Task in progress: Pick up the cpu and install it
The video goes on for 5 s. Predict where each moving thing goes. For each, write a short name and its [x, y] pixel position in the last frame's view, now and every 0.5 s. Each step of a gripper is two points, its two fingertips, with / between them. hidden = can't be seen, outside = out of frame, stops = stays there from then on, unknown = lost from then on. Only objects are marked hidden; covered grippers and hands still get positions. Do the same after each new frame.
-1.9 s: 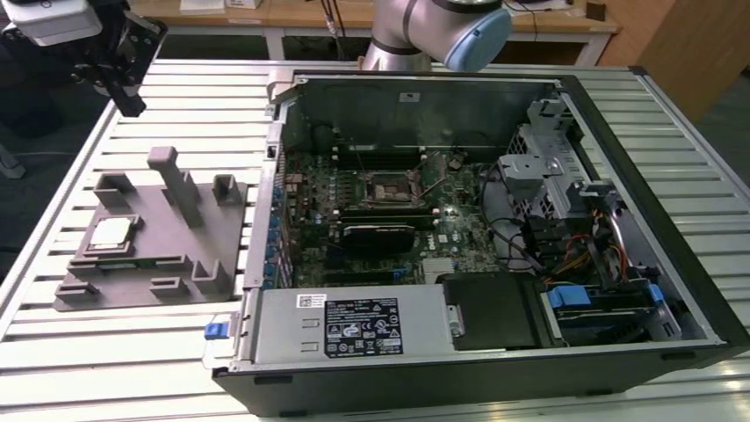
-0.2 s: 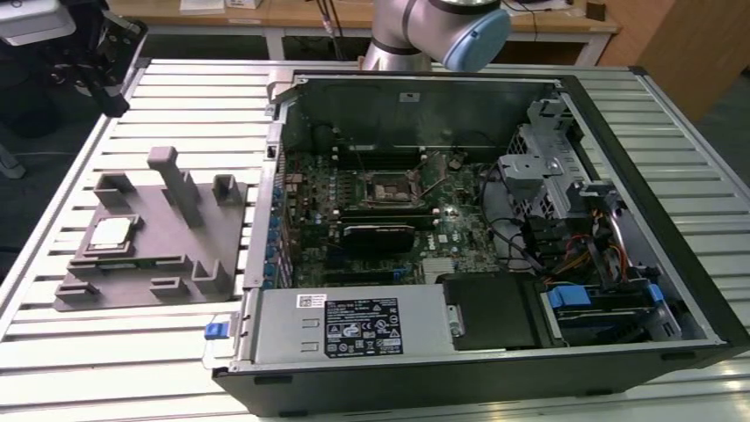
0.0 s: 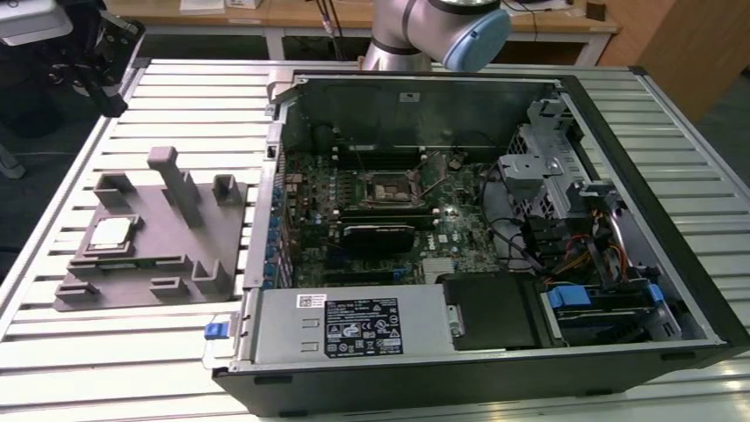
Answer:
gripper: [123, 123]/[123, 123] [118, 123]/[118, 123] [111, 123]/[110, 123] [103, 123]/[103, 123] [98, 123]/[98, 123] [94, 123]/[93, 123] [89, 123]/[88, 123] [84, 123]/[83, 123] [79, 123]/[78, 123] [74, 123]/[73, 123] [69, 123]/[68, 123]

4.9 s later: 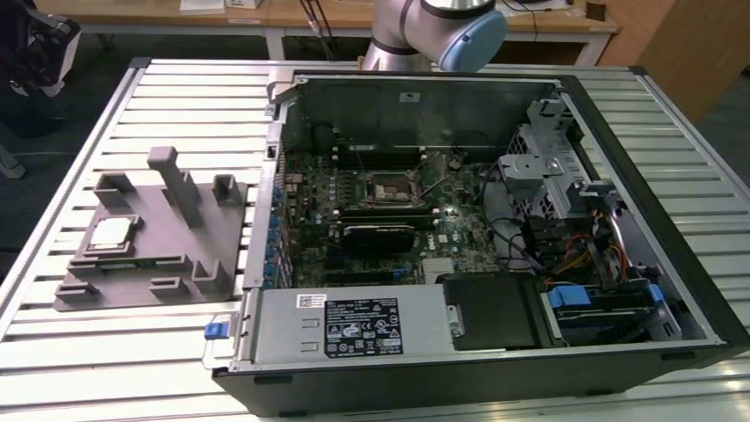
gripper: [70, 123]/[69, 123] [65, 123]/[65, 123] [57, 124]/[56, 124] [57, 124]/[56, 124] [58, 124]/[57, 124] [58, 124]/[58, 124] [51, 124]/[51, 124] stops

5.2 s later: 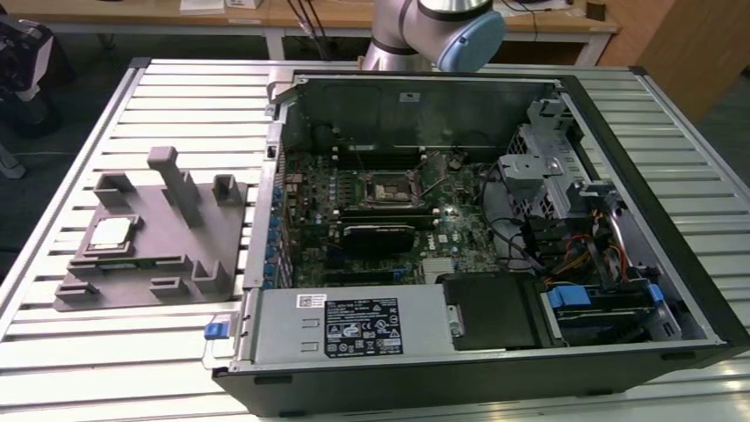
gripper: [48, 129]/[48, 129] [47, 133]/[46, 133] [51, 139]/[38, 138] [62, 145]/[30, 144] [71, 151]/[22, 151] [76, 157]/[22, 158] [80, 162]/[26, 163] [83, 166]/[30, 167] [85, 169]/[33, 171] [87, 171]/[35, 174] [91, 176]/[39, 178]

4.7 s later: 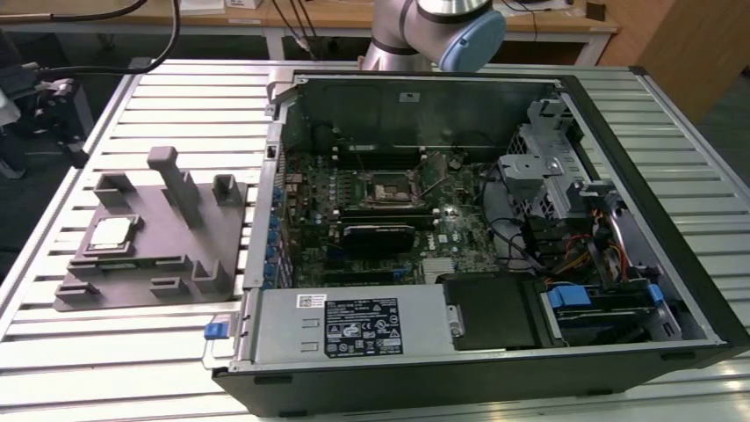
gripper: [88, 173]/[36, 175] [92, 177]/[41, 180] [96, 182]/[46, 185] [100, 186]/[50, 189] [102, 189]/[53, 192] [104, 192]/[56, 195] [107, 194]/[59, 197] [113, 196]/[55, 199] [115, 198]/[57, 202] stops

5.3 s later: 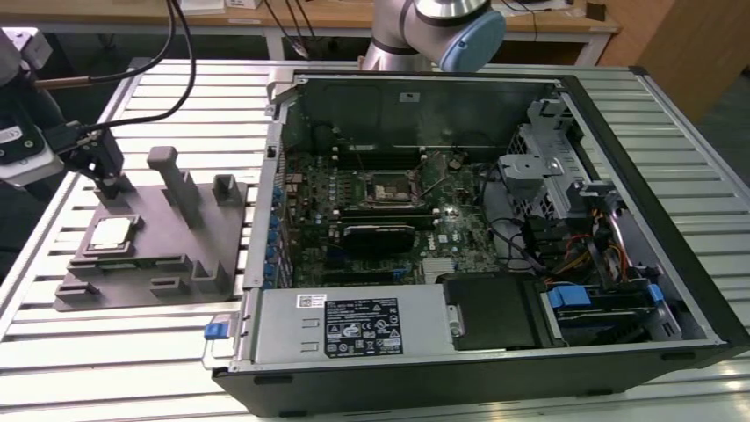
gripper: [118, 202]/[61, 206] [119, 203]/[62, 207] [120, 204]/[63, 208] [121, 206]/[65, 210] [122, 208]/[66, 212] [123, 209]/[67, 213] stops

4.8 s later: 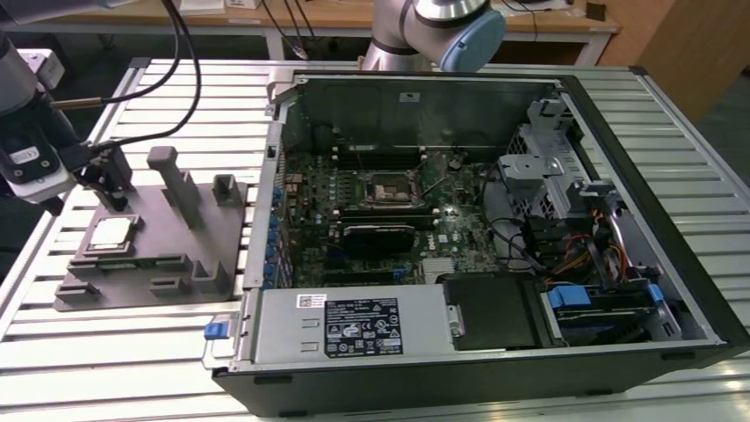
gripper: [126, 213]/[71, 217] [127, 215]/[72, 218] [128, 217]/[74, 220] [129, 218]/[75, 221] [130, 219]/[76, 222] [131, 221]/[78, 224] [132, 222]/[79, 225] [133, 224]/[80, 227] [135, 226]/[83, 229] [136, 229]/[85, 232] [138, 231]/[87, 234]

